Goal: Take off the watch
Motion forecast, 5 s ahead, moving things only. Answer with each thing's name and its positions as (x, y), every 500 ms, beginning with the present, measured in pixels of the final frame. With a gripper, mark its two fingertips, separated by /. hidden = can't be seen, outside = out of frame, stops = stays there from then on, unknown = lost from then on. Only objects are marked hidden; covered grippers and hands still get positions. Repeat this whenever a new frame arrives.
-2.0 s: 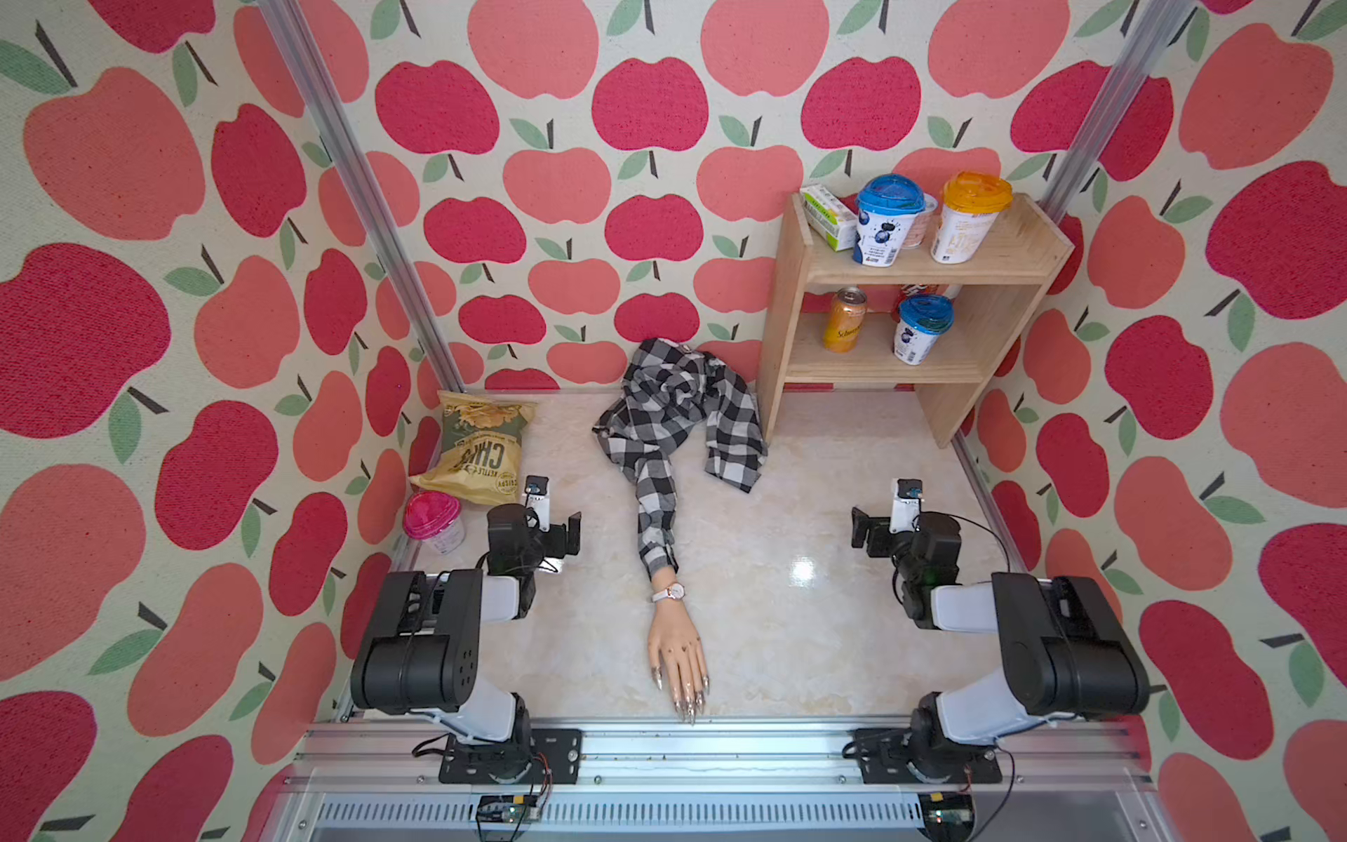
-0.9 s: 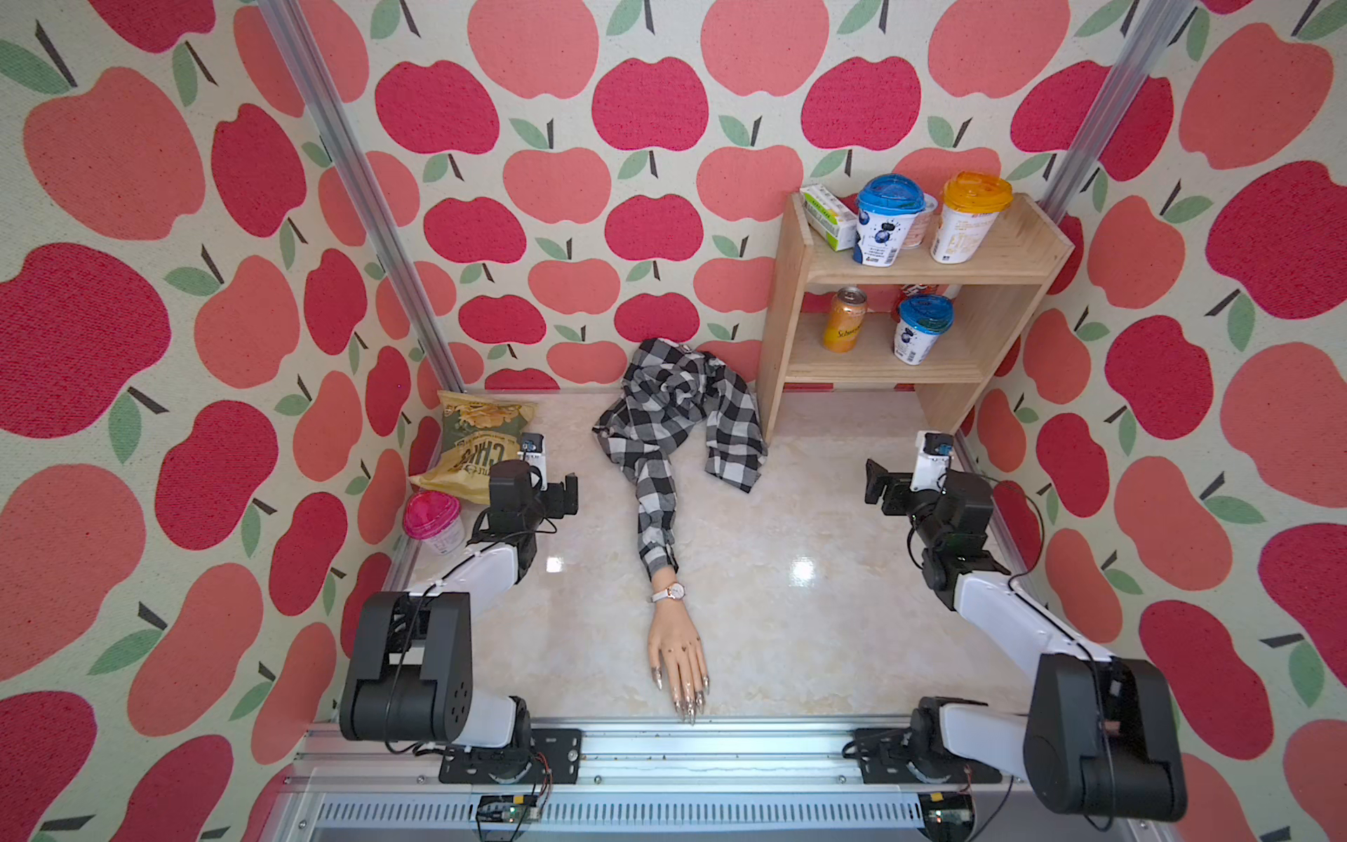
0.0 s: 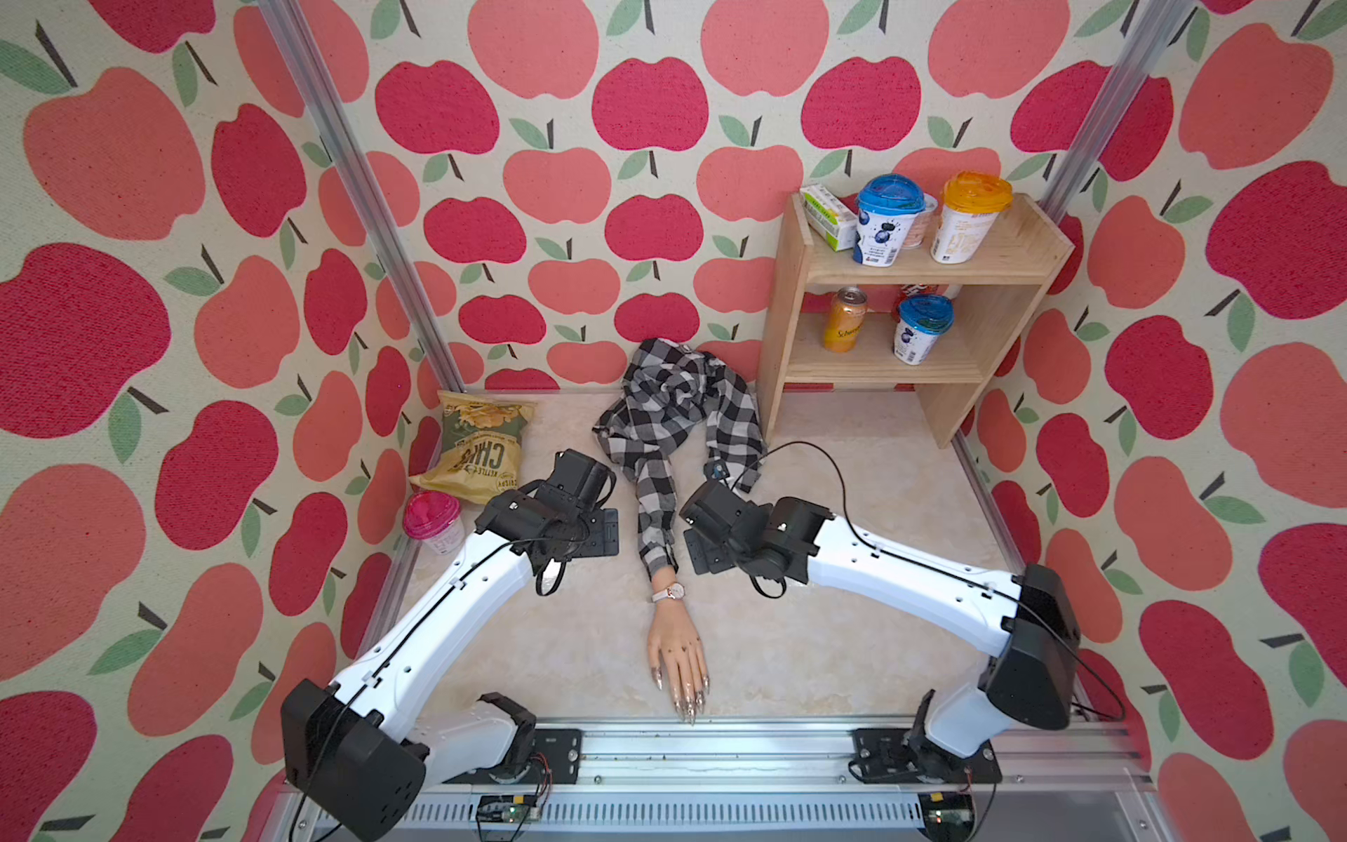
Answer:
white-strap wristwatch: (669, 592) hidden hidden hidden hidden (678, 596) (679, 589) (676, 581) (669, 573) (663, 573) (655, 557)
robot's left gripper: (548, 536)/(606, 533) (523, 555)/(583, 544) (528, 562)/(586, 549) (526, 565)/(584, 552) (529, 564)/(587, 552) (545, 563)/(601, 551) (611, 562)/(658, 554) (640, 569)/(676, 553) (665, 554)/(682, 545) (660, 562)/(677, 552) (642, 551)/(666, 543)
robot's right gripper: (698, 542)/(752, 524) (653, 617)/(706, 596) (655, 607)/(697, 595) (652, 616)/(690, 604) (659, 618)/(686, 610) (667, 623)/(690, 621) (667, 605)/(679, 612) (667, 595)/(674, 605) (662, 583)/(667, 595) (679, 567)/(686, 583) (709, 547)/(724, 555)

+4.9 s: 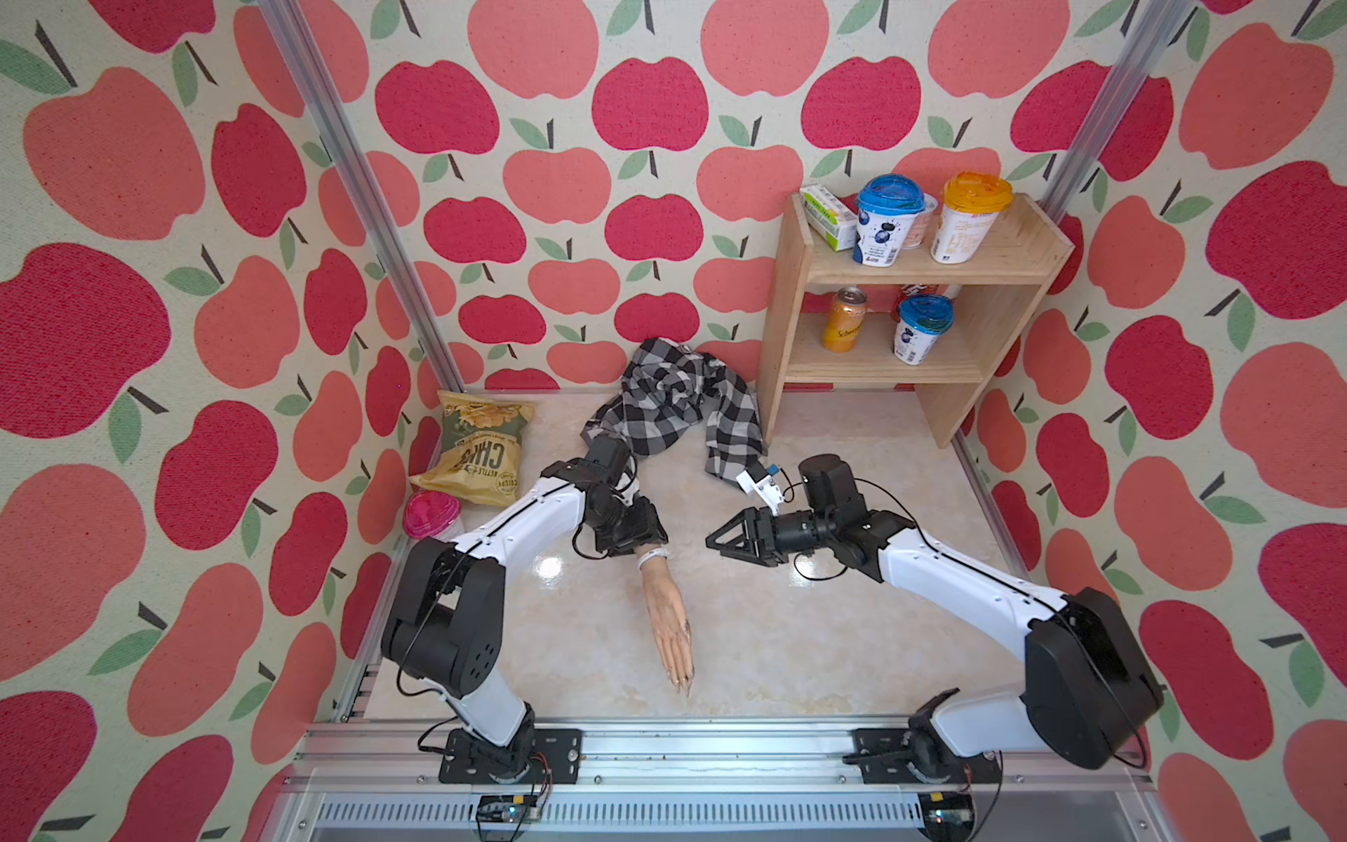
white-strap wristwatch: (655, 554) (655, 579) stops
mannequin hand: (667, 617) (663, 636) (661, 644) stops
robot's left gripper: (643, 549)/(666, 540) (641, 568)/(668, 566) (639, 573)/(670, 574) (625, 558)/(673, 558) (630, 586)/(645, 587) (636, 571)/(672, 576) (640, 573)/(662, 578) (635, 587)/(644, 586) (636, 589)/(645, 587) (644, 584)/(654, 582) (648, 586)/(656, 584)
robot's right gripper: (707, 543)/(721, 552) (723, 577)/(744, 583) (707, 587)/(729, 591) (704, 579)/(724, 582) (680, 583)/(696, 588) (673, 581)/(688, 588) (673, 576)/(688, 583) (664, 558)/(688, 560) (670, 579)/(695, 577) stops

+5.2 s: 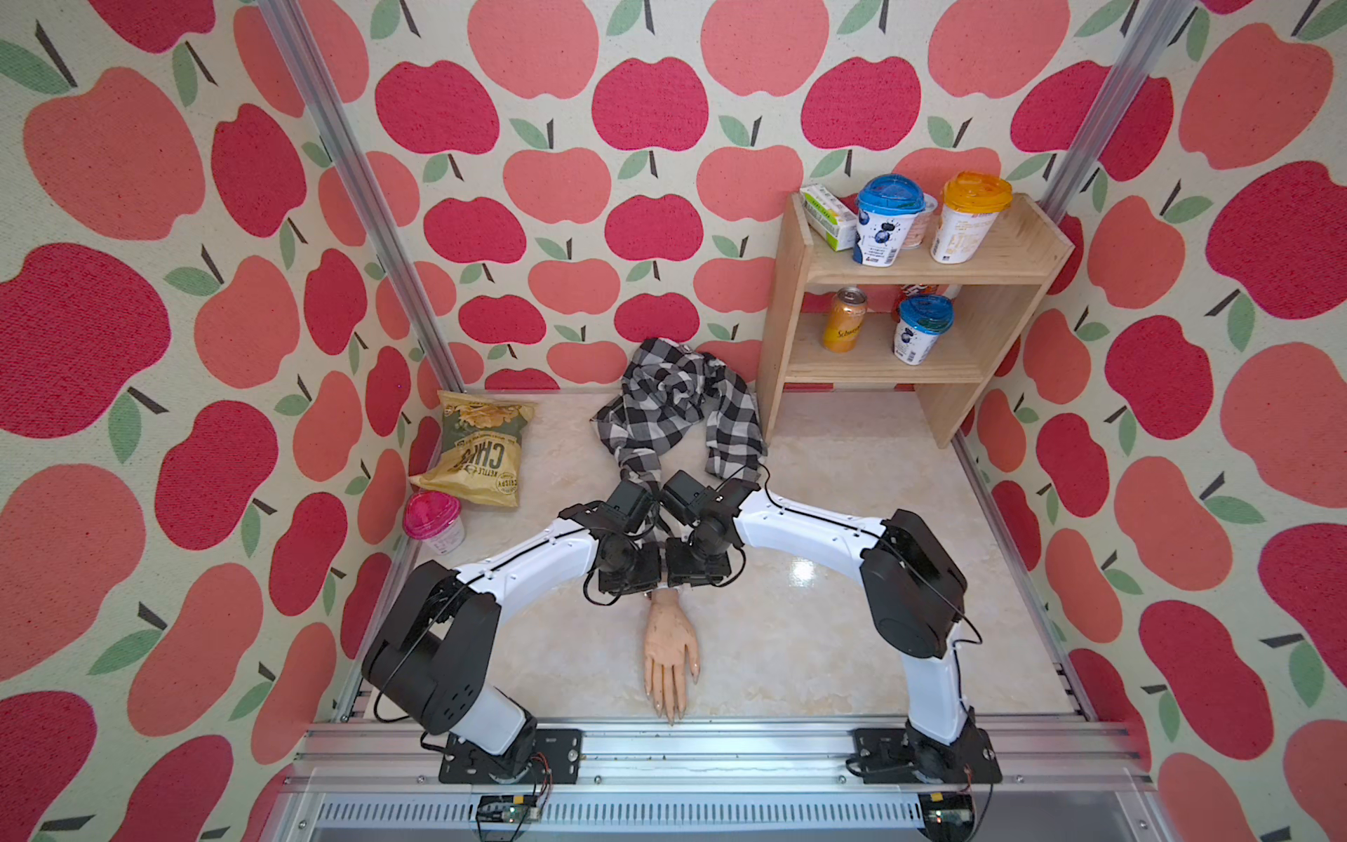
robot's left gripper: (648, 586)/(657, 585) (651, 587)/(659, 586) (653, 588)/(661, 586) (654, 588)/(662, 587) (657, 587)/(665, 586) (656, 588)/(664, 587) (639, 587)/(662, 585) (638, 564)/(674, 571) (654, 560)/(682, 582) (675, 565)/(695, 590) (671, 571)/(685, 591)
robot's right gripper: (669, 583)/(690, 583) (671, 584)/(689, 585) (673, 585)/(686, 585) (676, 585)/(686, 586) (690, 586)/(701, 585) (704, 587)/(717, 586) (688, 591)/(705, 590) (710, 569)/(726, 569) (733, 556)/(749, 558) stops

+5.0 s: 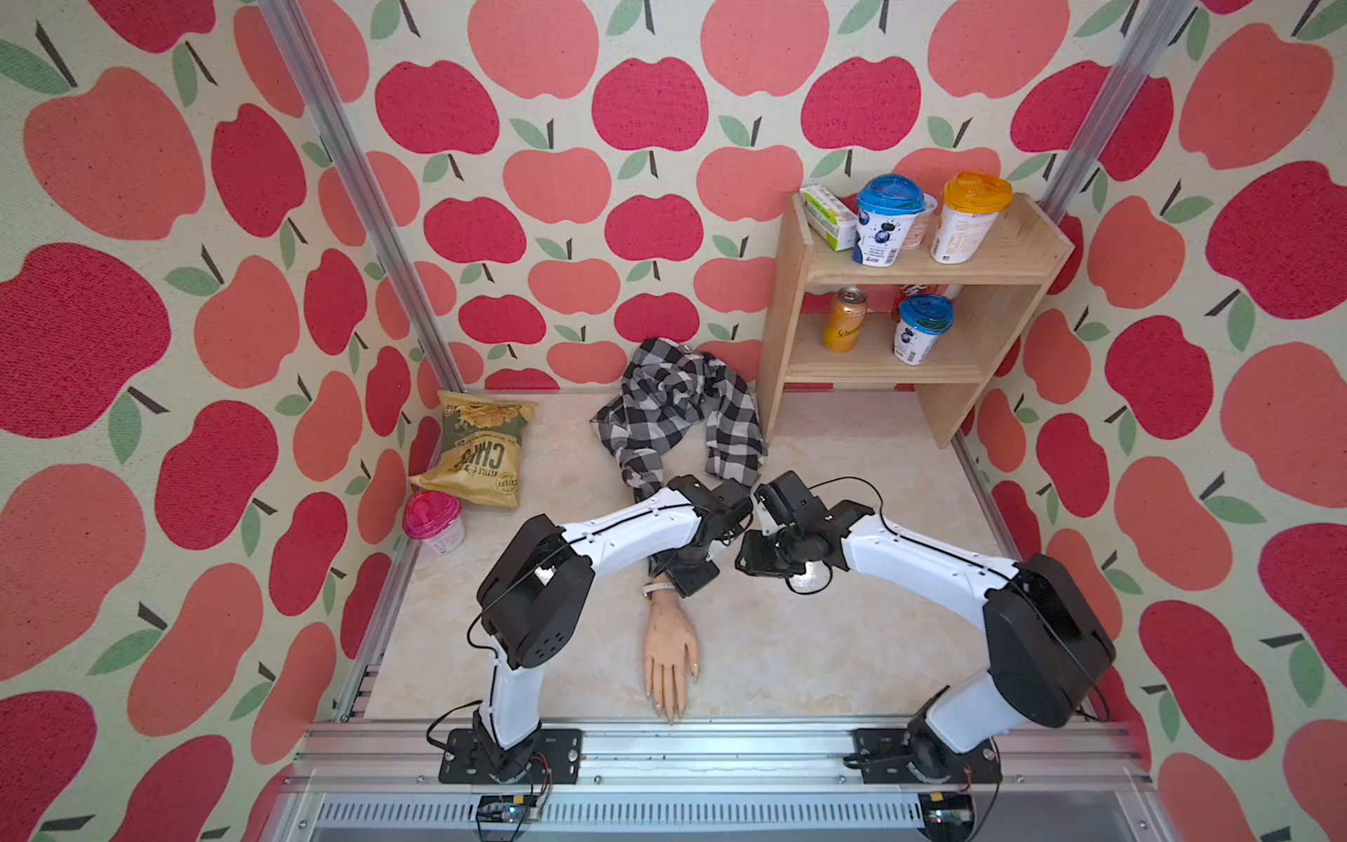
white-strap wristwatch: (661, 585) (661, 585) (656, 584) (653, 584) (647, 586) (634, 588) (638, 589) (638, 589) (638, 587) hidden (627, 594)
mannequin hand: (669, 644) (669, 644) (667, 642) (666, 642) (659, 643) (644, 647) (652, 644) (651, 643) (646, 642) (639, 644) (631, 651)
robot's left gripper: (671, 571)/(686, 591) (673, 578)/(687, 597) (669, 576)/(680, 590) (667, 579)/(675, 591) (657, 587)/(658, 588) (648, 575)/(649, 576) (647, 580)/(648, 580) (644, 581)/(648, 582) (638, 581)/(652, 586) (619, 583)/(646, 594) (605, 586)/(632, 596)
robot's right gripper: (736, 565)/(753, 566) (736, 561)/(753, 563) (746, 565)/(762, 567) (746, 565)/(762, 566) (746, 564)/(762, 565) (697, 563)/(713, 562) (669, 572)/(685, 571) (661, 577)/(677, 576) (656, 577)/(671, 577) stops

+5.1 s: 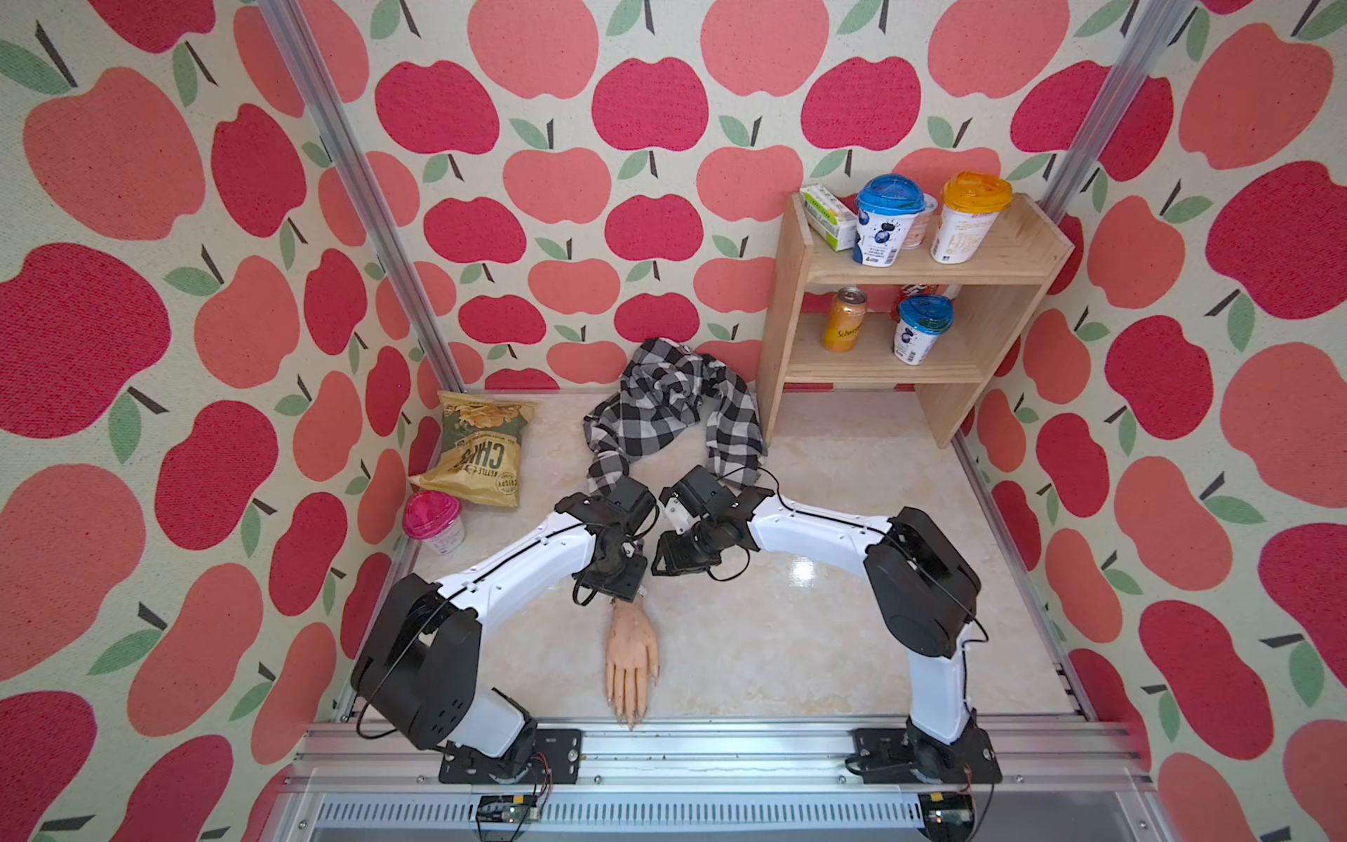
white-strap wristwatch: (627, 594) hidden (629, 596) (630, 594) (628, 593) (619, 598) hidden hidden (547, 622) (548, 591) (550, 563)
mannequin hand: (629, 653) (638, 650) (638, 650) (639, 650) (641, 648) (638, 646) (589, 650) stops
robot's left gripper: (606, 584)/(632, 592) (621, 597)/(647, 608) (615, 587)/(640, 597) (631, 588)/(636, 590) (630, 587)/(632, 587) (605, 589)/(608, 589) (576, 576)/(579, 576) (546, 595)/(549, 594) (527, 609)/(530, 608) (546, 569)/(548, 568) (549, 544)/(574, 539)
robot's right gripper: (652, 571)/(667, 570) (657, 563)/(671, 561) (657, 562)/(671, 561) (659, 560)/(673, 558) (656, 567)/(670, 565) (649, 579)/(666, 576) (636, 562)/(656, 557) (615, 553)/(638, 545) (628, 558)/(651, 550) (662, 547)/(686, 540) (671, 547)/(695, 540)

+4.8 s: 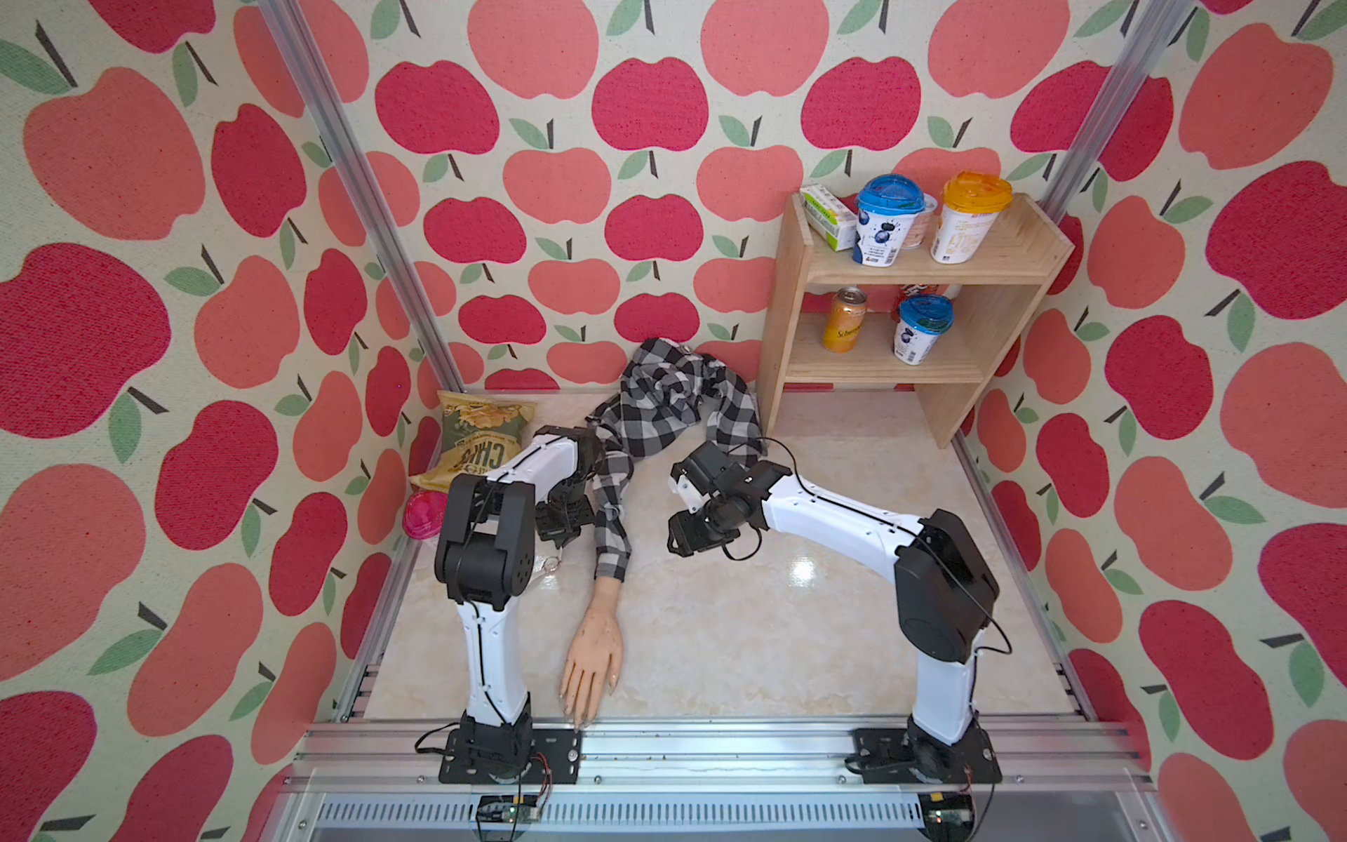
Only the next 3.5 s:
robot's left gripper: (558, 546)/(560, 546) (547, 537)/(587, 528) (557, 482)/(609, 467) (577, 499)/(629, 495) (529, 541)/(581, 539) (520, 532)/(567, 532) (538, 509)/(583, 515) (536, 502)/(582, 508)
robot's right gripper: (670, 548)/(693, 541) (674, 545)/(698, 538) (694, 499)/(721, 488) (803, 467)/(861, 462) (894, 500)/(950, 513) (873, 522)/(924, 532) (859, 504)/(907, 507) (854, 504)/(902, 505)

